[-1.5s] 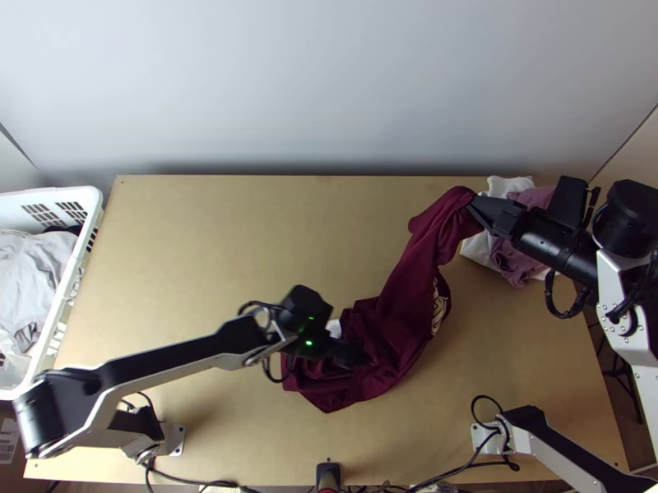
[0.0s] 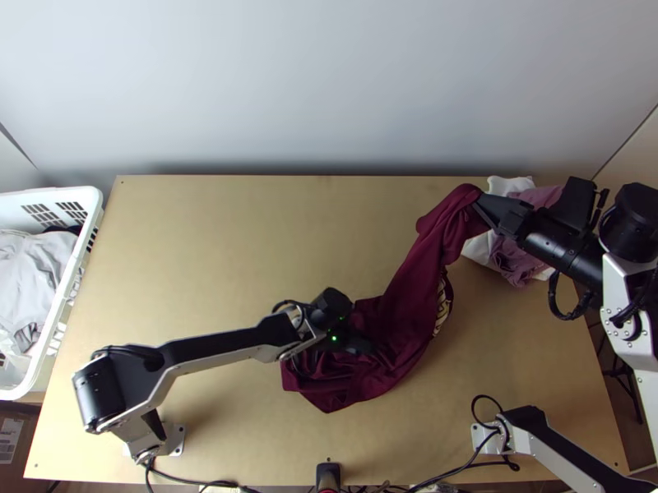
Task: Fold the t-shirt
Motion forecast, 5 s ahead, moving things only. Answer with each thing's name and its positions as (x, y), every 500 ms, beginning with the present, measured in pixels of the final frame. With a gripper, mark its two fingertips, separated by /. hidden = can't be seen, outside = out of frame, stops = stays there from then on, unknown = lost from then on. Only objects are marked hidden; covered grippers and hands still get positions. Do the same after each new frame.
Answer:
maroon t-shirt: (388, 321) (372, 286) (357, 250) (336, 203) (354, 202) (366, 266) (352, 315) (324, 331) (312, 332) (308, 314) (308, 294)
robot's left gripper: (371, 344)/(371, 344) (344, 290)/(344, 290) (252, 204)/(252, 204) (113, 135)/(113, 135) (47, 125)/(47, 125) outside (35, 219)/(35, 219) (158, 254)/(158, 254) (180, 243)/(180, 243) (173, 226)/(173, 226) (181, 205)/(181, 205)
robot's right gripper: (464, 192)/(465, 192) (493, 166)/(494, 166) (518, 140)/(519, 141) (548, 138)/(549, 139) (604, 146)/(604, 147) outside outside (448, 231)/(448, 231) (403, 236)/(404, 236) (399, 200)/(399, 200) (399, 168)/(400, 168)

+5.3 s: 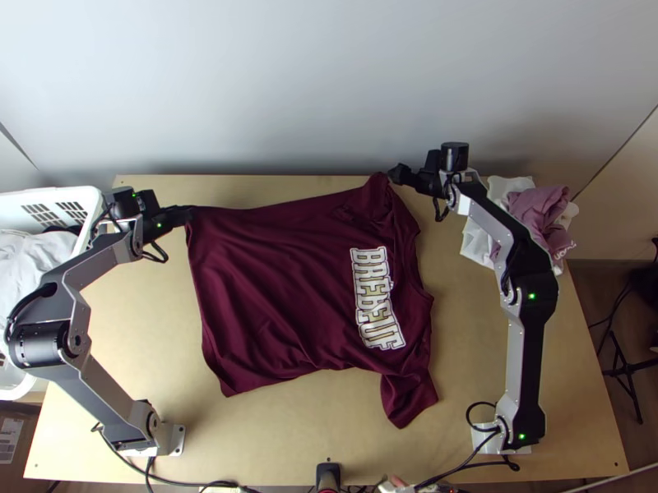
maroon t-shirt: (309, 290) (310, 290) (310, 290) (311, 290) (311, 290) (311, 290) (311, 290) (311, 290) (311, 296) (312, 304) (314, 306)
robot's left gripper: (187, 208)/(187, 208) (194, 212)/(194, 212) (200, 216)/(200, 216) (200, 217)/(200, 217) (199, 222)/(199, 222) (196, 225)/(196, 225) (194, 226)/(194, 226) (193, 225)/(193, 225) (192, 224)/(192, 224) (191, 243)/(191, 243) (201, 279)/(201, 279)
robot's right gripper: (387, 170)/(408, 178) (376, 183)/(400, 189) (368, 175)/(392, 181) (365, 177)/(389, 183) (364, 181)/(387, 185) (369, 187)/(382, 188) (376, 184)/(376, 184) (378, 186)/(378, 186) (384, 193)/(385, 193) (400, 230)/(400, 230) (401, 283)/(401, 283)

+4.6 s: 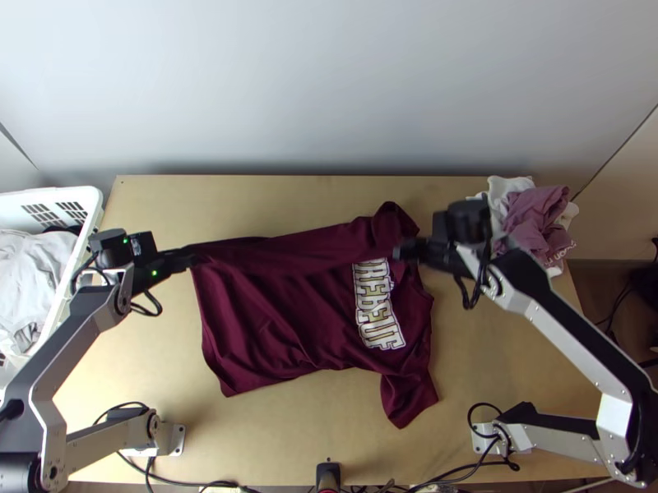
robot's left gripper: (192, 250)/(192, 250) (204, 288)/(205, 288) (190, 318)/(216, 316) (200, 322)/(225, 328) (218, 332)/(240, 344) (230, 342)/(247, 361) (227, 342)/(244, 362) (220, 337)/(238, 354) (218, 331)/(237, 347) (219, 327)/(238, 343) (217, 324)/(236, 340)
robot's right gripper: (400, 244)/(400, 244) (404, 286)/(406, 286) (401, 325)/(430, 314) (397, 350)/(423, 336) (391, 344)/(415, 334) (403, 341)/(425, 327) (422, 366)/(442, 346) (422, 380)/(441, 361) (423, 401)/(438, 379) (423, 412)/(429, 395) (417, 417)/(423, 400)

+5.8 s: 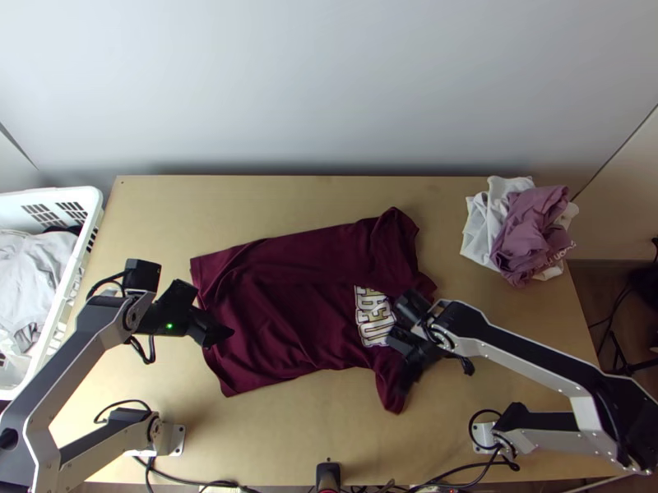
maroon t-shirt: (315, 305) (312, 302) (311, 301) (310, 300) (309, 299) (308, 298) (308, 298) (308, 297) (307, 297) (309, 289) (311, 282)
robot's left gripper: (214, 320)/(234, 335) (212, 320)/(233, 333) (213, 332)/(233, 343) (198, 347)/(220, 362) (193, 366)/(212, 386) (209, 371)/(225, 393) (221, 372)/(233, 398) (217, 377)/(225, 407) (223, 389)/(223, 389) (229, 358)/(229, 358) (223, 310)/(223, 310)
robot's right gripper: (402, 378)/(402, 378) (383, 351)/(383, 350) (384, 331)/(384, 331) (385, 327)/(385, 327) (379, 319)/(379, 319) (375, 314)/(375, 314) (371, 310)/(371, 309) (372, 307)/(372, 307) (372, 303)/(372, 303) (375, 292)/(375, 292) (381, 261)/(381, 261)

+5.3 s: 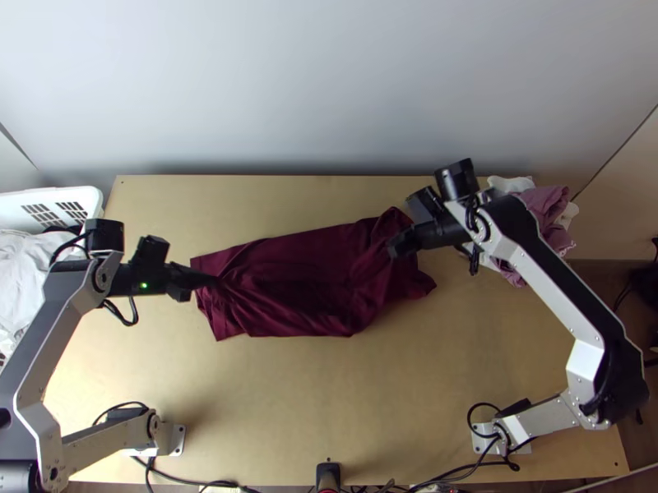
robot's left gripper: (213, 280)/(213, 280) (196, 260)/(196, 260) (178, 252)/(178, 252) (177, 264)/(177, 264) (184, 262)/(184, 262) (171, 266)/(187, 256) (143, 280)/(158, 264) (165, 288)/(176, 269) (177, 296)/(191, 277) (188, 299)/(203, 279) (201, 299)/(220, 281)
robot's right gripper: (387, 244)/(387, 244) (400, 216)/(400, 215) (408, 211)/(408, 211) (419, 216)/(419, 216) (414, 214)/(414, 214) (400, 222)/(426, 218) (408, 223)/(438, 217) (405, 224)/(436, 218) (396, 230)/(427, 224) (392, 231)/(423, 225) (398, 230)/(430, 224)

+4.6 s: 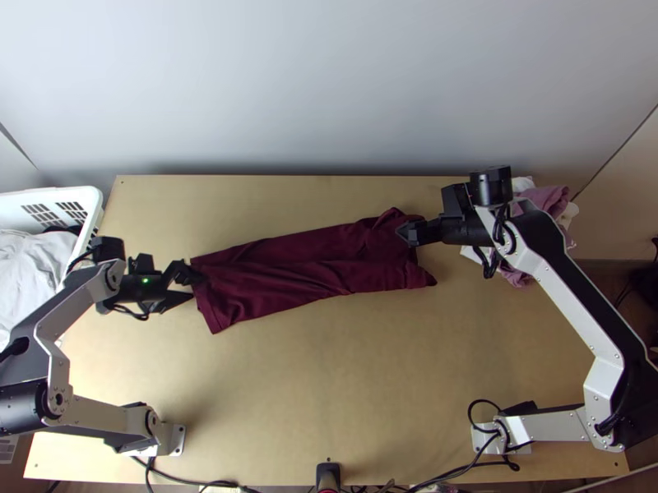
maroon t-shirt: (311, 268) (311, 268) (310, 268) (310, 268) (310, 268) (311, 265) (313, 263) (321, 261) (334, 259) (343, 257) (354, 256)
robot's left gripper: (192, 298)/(208, 278) (200, 300)/(219, 282) (186, 300)/(207, 284) (188, 304)/(210, 289) (206, 295)/(219, 286) (193, 276)/(193, 276) (210, 262)/(210, 262) (249, 250)/(250, 250) (302, 248)/(303, 248) (338, 236)/(339, 236) (374, 235)/(375, 235)
robot's right gripper: (392, 231)/(424, 225) (399, 230)/(431, 224) (399, 231)/(431, 225) (397, 233)/(429, 227) (397, 231)/(429, 226) (397, 229)/(429, 224) (406, 243)/(437, 238) (412, 248)/(444, 244) (416, 257)/(447, 253) (419, 265)/(449, 262) (421, 272)/(450, 269)

